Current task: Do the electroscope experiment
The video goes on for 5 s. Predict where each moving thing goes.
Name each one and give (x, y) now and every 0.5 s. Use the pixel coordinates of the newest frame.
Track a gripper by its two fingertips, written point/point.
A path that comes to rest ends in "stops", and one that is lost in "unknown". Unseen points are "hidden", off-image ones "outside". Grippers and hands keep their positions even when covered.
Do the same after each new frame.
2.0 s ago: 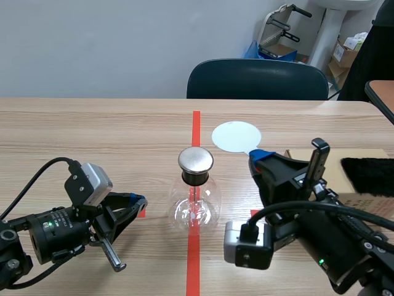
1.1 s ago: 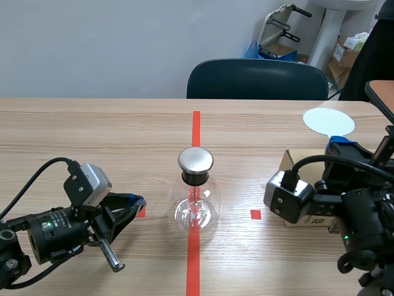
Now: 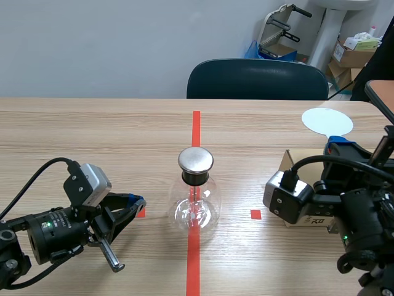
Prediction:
white round paddle with red-tipped handle: (329, 126) (329, 126) (324, 147) (342, 169) (332, 180) (324, 177) (330, 181) stops
robot's left gripper: (143, 201)/(143, 201) (143, 202)/(143, 202) (131, 191)/(135, 196) (115, 179)/(122, 186) (102, 175)/(110, 188) (81, 201)/(83, 221) (61, 250)/outside (64, 242)/outside (64, 243)/outside (64, 243)/outside (68, 251)/outside
robot's right gripper: (332, 146)/(332, 145) (332, 146)/(332, 145) (331, 169)/(332, 168) (350, 202)/(350, 201) (345, 204)/(345, 203) (329, 196)/(330, 195) (338, 198)/(338, 198) (337, 200)/(338, 199) (326, 217)/(351, 179) (325, 219)/(353, 176) (324, 222)/(351, 178)

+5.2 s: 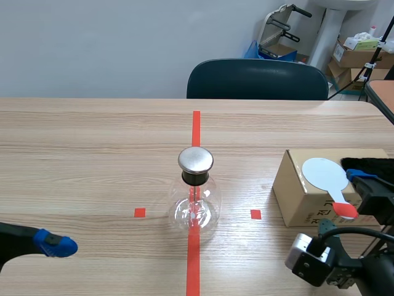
robot's left gripper: (69, 253)/outside (69, 253)/outside (69, 253)/outside (69, 253)/outside (75, 261)/outside (73, 258)/outside (73, 258)/outside (73, 258)/outside (81, 217)/(80, 279) (97, 172)/(114, 201) (56, 142)/(83, 158)
robot's right gripper: (324, 222)/(351, 178) (324, 222)/(351, 178) (324, 222)/(351, 178) (324, 222)/(351, 178) (324, 222)/(351, 178) (324, 222)/(351, 178) (324, 222)/(351, 178) (324, 222)/(351, 178) (336, 240)/(372, 195) (351, 268)/outside (308, 266)/(348, 184)

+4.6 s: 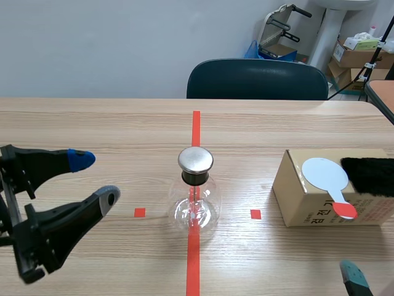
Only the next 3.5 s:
robot's left gripper: (93, 160)/(114, 185) (40, 142)/(69, 157) (19, 138)/(55, 157) (26, 145)/(62, 163) (26, 104)/(68, 118) (38, 120)/(79, 138) (38, 120)/(79, 138) (41, 127)/(81, 145)
robot's right gripper: (346, 265)/outside (300, 265)/(338, 181) (275, 237)/(312, 155) (263, 238)/(305, 159) stops

